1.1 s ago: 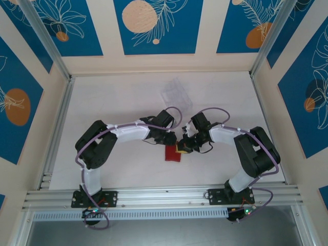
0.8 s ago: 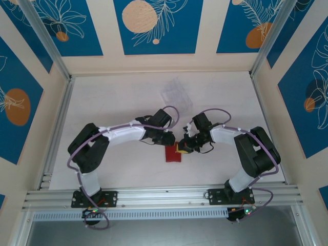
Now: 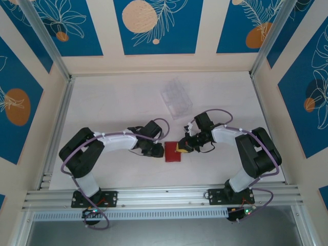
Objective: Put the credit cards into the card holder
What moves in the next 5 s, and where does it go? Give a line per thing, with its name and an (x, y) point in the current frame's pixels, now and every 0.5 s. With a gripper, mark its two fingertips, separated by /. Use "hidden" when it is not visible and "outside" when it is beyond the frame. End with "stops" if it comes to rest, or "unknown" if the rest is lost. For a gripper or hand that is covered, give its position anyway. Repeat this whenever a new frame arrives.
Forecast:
robot's left gripper: (159, 155)/(162, 156) (160, 156)/(163, 156) (162, 155)/(165, 156) (165, 156)/(168, 157) (166, 156)/(168, 157) (166, 155)/(169, 155) (152, 137)/(162, 137) (103, 125)/(123, 125) (89, 124)/(108, 122) (94, 118)/(112, 118) (93, 116)/(111, 116)
robot's right gripper: (177, 149)/(177, 150) (176, 151)/(176, 151) (176, 150)/(176, 150) (178, 149)/(178, 150) (178, 150)/(178, 150) (178, 149)/(179, 149) (175, 130)/(190, 133) (212, 121)/(230, 124) (215, 115)/(232, 118) (210, 113)/(227, 114) (210, 112)/(227, 113)

